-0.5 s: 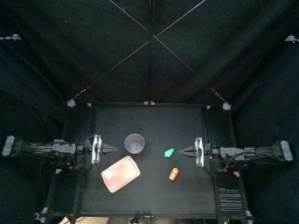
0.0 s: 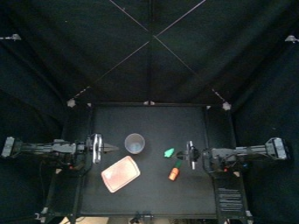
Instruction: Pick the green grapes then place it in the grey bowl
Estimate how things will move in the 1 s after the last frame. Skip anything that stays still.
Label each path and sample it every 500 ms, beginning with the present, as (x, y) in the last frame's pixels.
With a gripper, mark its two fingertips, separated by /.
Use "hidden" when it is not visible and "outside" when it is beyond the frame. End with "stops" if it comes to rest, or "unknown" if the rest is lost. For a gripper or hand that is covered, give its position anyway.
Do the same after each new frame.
right gripper: (174, 154)/(175, 157) (169, 146)/(171, 157) (170, 147)/(171, 159)

